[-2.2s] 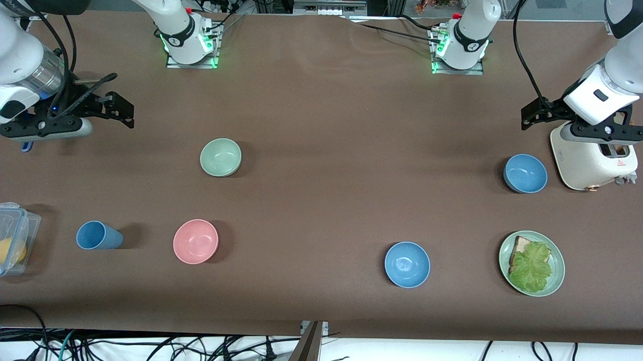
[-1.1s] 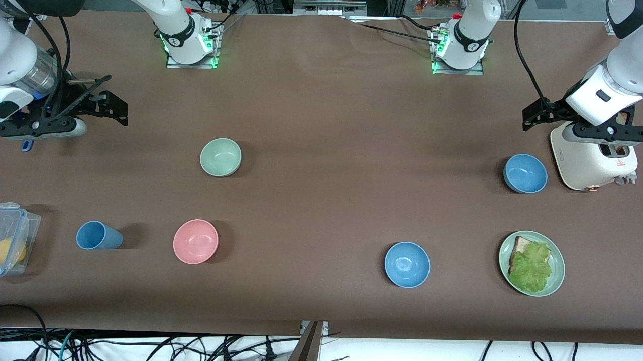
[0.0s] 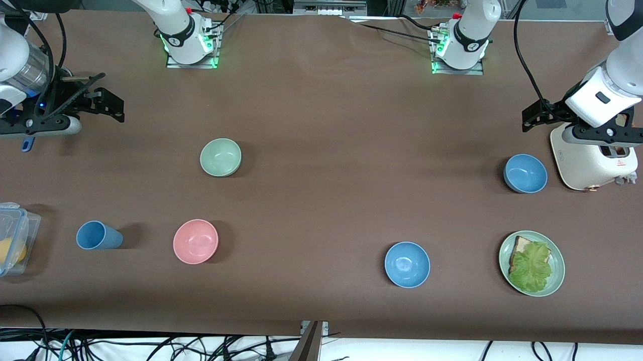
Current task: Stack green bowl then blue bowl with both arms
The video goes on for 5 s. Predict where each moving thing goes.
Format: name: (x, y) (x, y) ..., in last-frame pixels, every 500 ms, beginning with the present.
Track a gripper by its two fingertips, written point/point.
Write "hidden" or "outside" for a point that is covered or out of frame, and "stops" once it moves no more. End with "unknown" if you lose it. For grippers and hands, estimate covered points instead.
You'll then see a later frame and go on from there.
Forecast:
green bowl: (220, 157) (220, 157) (220, 157) (220, 157) (220, 157) (220, 157) (220, 157) (220, 157) (221, 157) (229, 157) (272, 161)
robot's right gripper: (81, 122)/(121, 119) (83, 122)/(123, 119) (86, 122)/(126, 119) (87, 122)/(126, 119) (98, 127)/(135, 124) (134, 147)/(166, 144) (173, 155)/(201, 153) (185, 157)/(210, 155) (198, 158)/(211, 157) (209, 157)/(210, 157) (254, 158)/(255, 158)

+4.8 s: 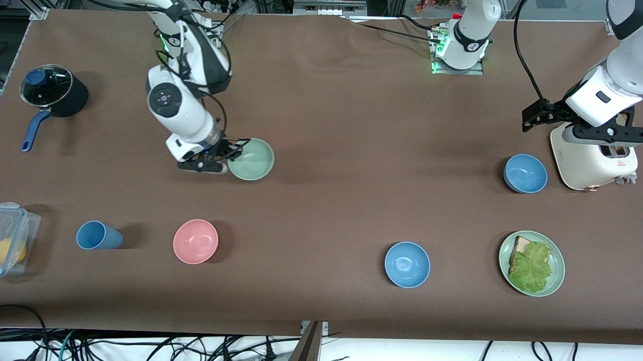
green bowl: (250, 159) (315, 164) (326, 167) stops
robot's left gripper: (525, 128)/(564, 131) (525, 128)/(565, 131) (525, 128)/(565, 131) (525, 128)/(565, 131) (526, 128)/(565, 131) (524, 136)/(561, 138) (555, 165)/(586, 174) (549, 176)/(573, 191) (527, 176)/(549, 192) (533, 183)/(539, 187) (540, 179)/(541, 180)
robot's right gripper: (231, 158)/(232, 158) (297, 159)/(299, 160) (309, 161)/(311, 162) (289, 168)/(309, 174) (207, 158)/(238, 164) (127, 139)/(162, 141) (113, 136)/(149, 138) (99, 135)/(135, 137) (86, 126)/(124, 127) (81, 130)/(119, 131) (81, 130)/(118, 131)

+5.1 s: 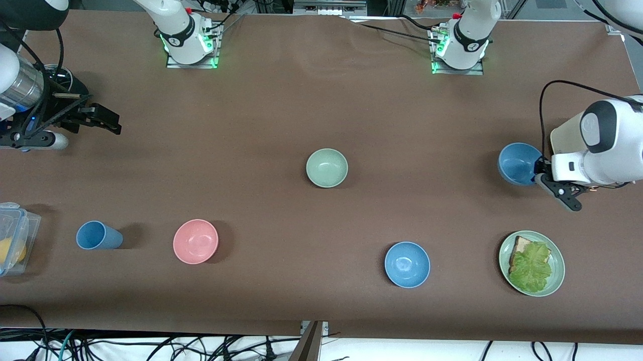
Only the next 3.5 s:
blue bowl: (521, 163) (452, 155) (382, 145) (337, 149) (325, 155) (325, 157) (326, 162) (327, 165)
robot's left gripper: (534, 179)/(536, 180) (476, 174)/(477, 175) (400, 154)/(401, 155) (351, 156)/(352, 156) (342, 163)/(343, 164) (343, 164)/(344, 165) (336, 167)/(351, 173) (361, 167)/(390, 176)

